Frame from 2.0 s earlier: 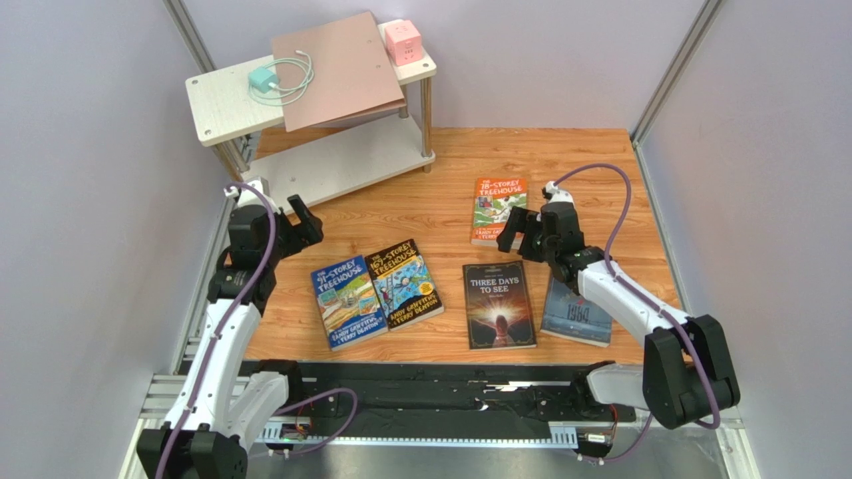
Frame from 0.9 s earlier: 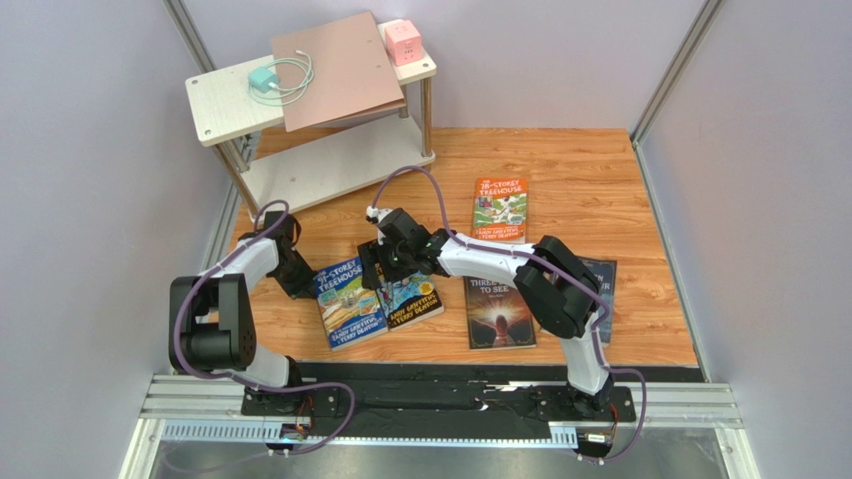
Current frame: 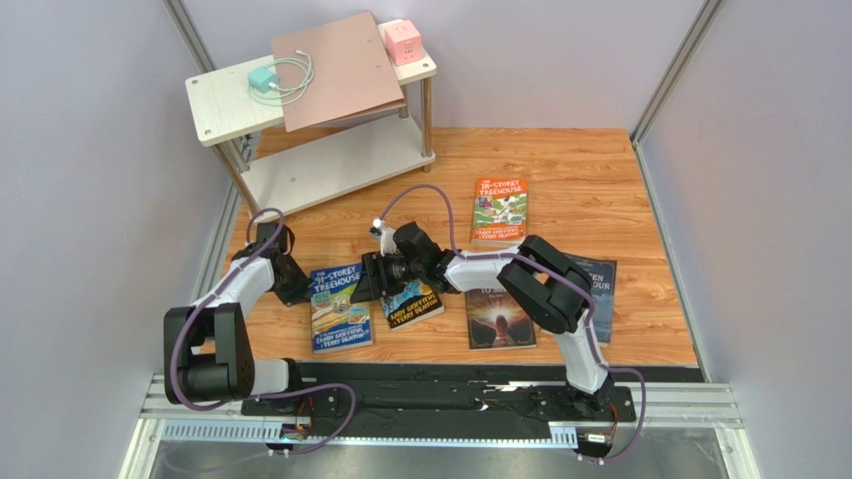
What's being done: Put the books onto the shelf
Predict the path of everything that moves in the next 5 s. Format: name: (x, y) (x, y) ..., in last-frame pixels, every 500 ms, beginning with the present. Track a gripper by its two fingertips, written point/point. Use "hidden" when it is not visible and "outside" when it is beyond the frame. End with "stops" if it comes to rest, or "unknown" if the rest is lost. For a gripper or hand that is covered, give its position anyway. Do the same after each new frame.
blue Treehouse book: (341, 307) (343, 304) (349, 294) (370, 257) (367, 240) (362, 223) (362, 217) (374, 177) (388, 137) (389, 120) (389, 129)
black and yellow Treehouse book: (405, 283) (412, 283) (415, 283) (427, 278) stops
robot's left gripper: (311, 299)/(311, 299) (318, 289)/(318, 289) (316, 292)/(320, 289) (293, 267)/(322, 251) (332, 257)/(355, 250) (349, 265)/(362, 263) (356, 261)/(360, 259) (371, 215)/(374, 212) (386, 167)/(386, 163) (390, 152)/(391, 147) (391, 157)/(392, 152)
robot's right gripper: (351, 300)/(366, 296) (348, 300)/(361, 298) (354, 291)/(354, 291) (378, 250)/(378, 250) (374, 235)/(374, 235) (368, 214)/(368, 213) (378, 220)/(390, 218) (428, 239)/(453, 232) (454, 255)/(481, 246) stops

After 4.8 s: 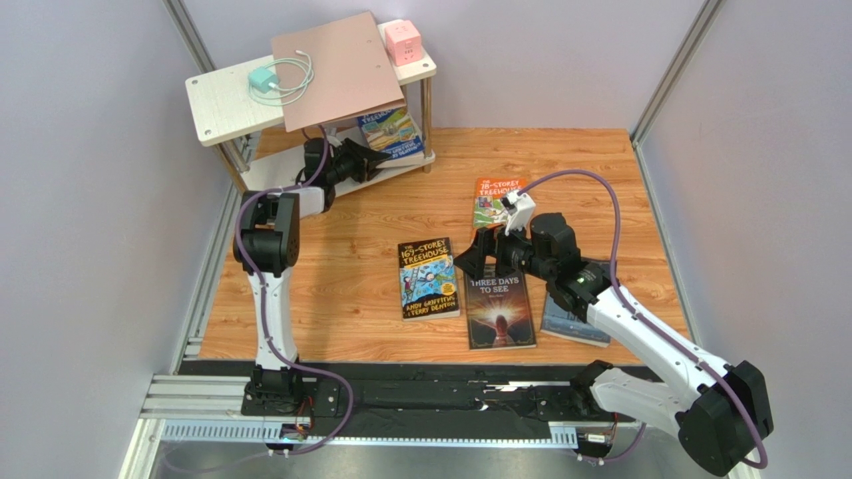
black and yellow Treehouse book: (429, 278) (429, 278) (429, 278) (429, 278) (428, 278) (429, 275) (430, 272) (427, 259) (421, 241) (412, 224) (407, 216)
robot's left gripper: (391, 160)/(392, 155) (385, 162)/(394, 144) (374, 172)/(388, 148) (356, 216)/(376, 195) (392, 251)/(392, 251) (406, 262)/(406, 262) (408, 262)/(408, 262) (382, 273)/(407, 264) (368, 272)/(400, 266) (392, 262)/(415, 265) (404, 258)/(407, 258)
robot's right gripper: (455, 261)/(484, 251) (454, 263)/(483, 253) (454, 267)/(482, 257) (451, 273)/(479, 267) (438, 281)/(465, 282) (436, 285)/(453, 286) (436, 270)/(448, 272) (441, 273)/(441, 273) (433, 241)/(433, 241) (423, 232)/(423, 232) (420, 227)/(435, 221)

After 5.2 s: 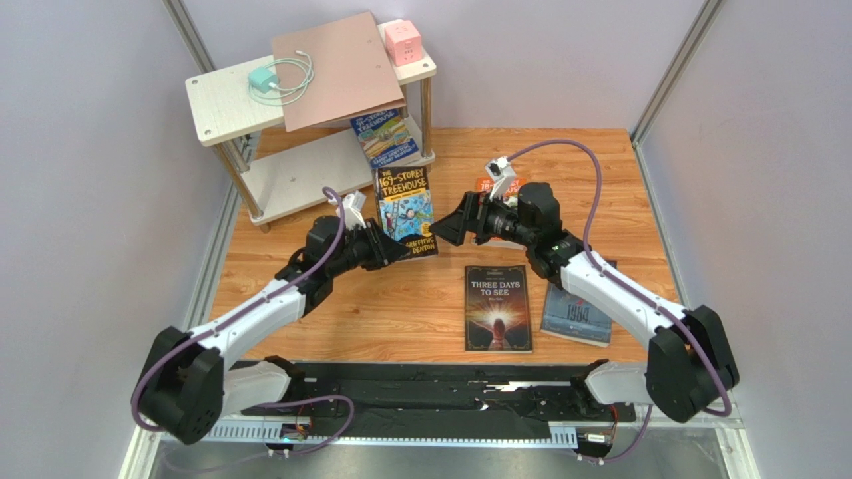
black and yellow Treehouse book: (405, 213) (395, 165) (393, 140) (387, 119) (386, 122) (385, 124) (385, 127) (379, 136) stops
robot's left gripper: (404, 248)/(407, 248) (401, 197)/(402, 195) (406, 165)/(405, 162) (389, 143)/(389, 140) (388, 145)/(389, 141) (385, 156)/(393, 140) (377, 161)/(392, 146) (369, 185)/(387, 171) (371, 219)/(390, 211) (435, 273)/(435, 273) (460, 285)/(460, 285)
robot's right gripper: (430, 227)/(452, 222) (449, 247)/(473, 240) (455, 254)/(480, 245) (455, 257)/(481, 247) (456, 260)/(482, 251) (457, 261)/(484, 251) (458, 265)/(484, 255) (461, 267)/(488, 259) (472, 268)/(503, 267) (508, 275)/(541, 287) (490, 285)/(517, 294)

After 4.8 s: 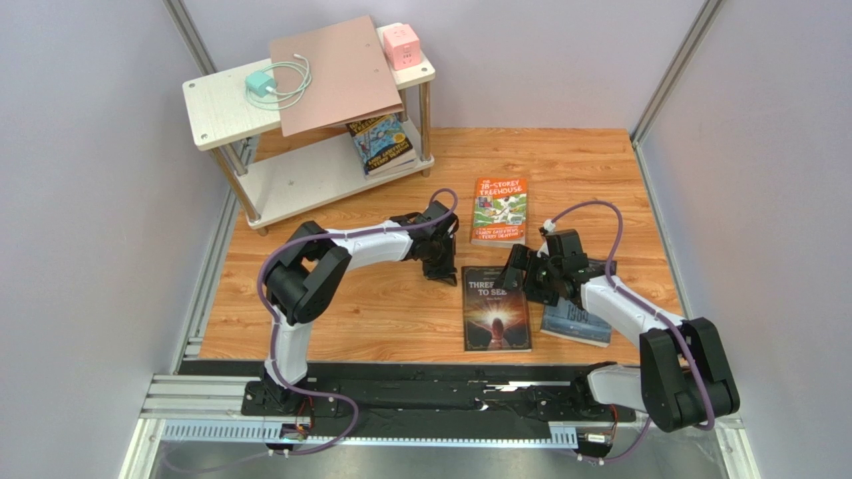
dark Three Days to See book: (497, 309) (488, 295) (486, 288) (470, 237) (462, 222) (454, 218) (403, 188) (394, 158) (386, 130) (381, 130) (379, 131)
robot's left gripper: (456, 284)/(456, 284) (463, 284)/(463, 284) (430, 280)/(456, 281) (426, 268)/(454, 272) (446, 264)/(463, 274) (458, 263)/(459, 263) (408, 229)/(408, 229) (399, 191)/(399, 190) (388, 155)/(388, 155) stops
robot's right gripper: (495, 286)/(525, 297) (495, 281)/(504, 283) (496, 276)/(496, 276) (483, 225)/(484, 225) (475, 207)/(475, 207) (473, 204)/(486, 203) (478, 212)/(497, 210) (480, 228)/(502, 225) (482, 238)/(504, 234) stops

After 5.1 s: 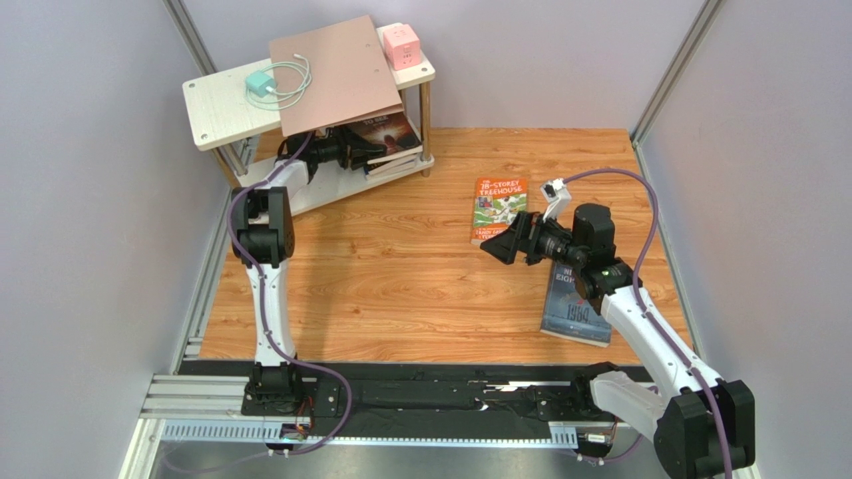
orange Treehouse book: (499, 213) (499, 213) (499, 213) (499, 213) (499, 213) (495, 210) (494, 205) (488, 206) (471, 183) (463, 173) (458, 172)
robot's left gripper: (380, 155)/(381, 148) (373, 161)/(380, 140) (362, 171)/(375, 150) (367, 212)/(375, 206) (440, 232)/(440, 232) (464, 228)/(464, 228) (470, 233)/(470, 233) (448, 240)/(465, 239) (432, 246)/(452, 242) (448, 227)/(457, 226) (459, 213)/(461, 213)
robot's right gripper: (482, 244)/(504, 241) (482, 247)/(504, 243) (482, 251)/(504, 248) (489, 243)/(515, 249) (512, 220)/(537, 235) (499, 221)/(519, 237) (497, 219)/(511, 227) (500, 222)/(502, 224) (490, 209)/(491, 210) (485, 204)/(486, 204) (482, 203)/(484, 204)

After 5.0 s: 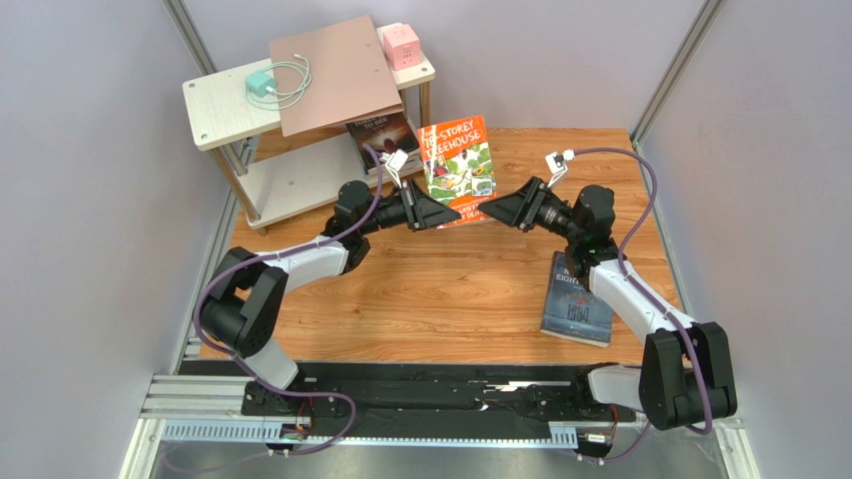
orange Treehouse book: (458, 172) (400, 182) (393, 159) (388, 143) (381, 123) (379, 119) (379, 120) (377, 122) (375, 123) (375, 125) (373, 131)
robot's left gripper: (459, 214)/(460, 214) (406, 215)/(407, 212) (397, 192)/(398, 189) (390, 170)/(389, 167) (383, 147)/(383, 143) (385, 143)/(385, 138) (384, 151)/(385, 144) (372, 154)/(383, 132) (368, 159)/(381, 138) (365, 165)/(380, 145) (363, 173)/(378, 153)
robot's right gripper: (479, 204)/(485, 206) (476, 213)/(490, 215) (475, 219)/(490, 221) (474, 220)/(489, 223) (473, 225)/(489, 228) (473, 227)/(489, 230) (473, 229)/(489, 232) (473, 232)/(489, 234) (473, 235)/(489, 238) stops

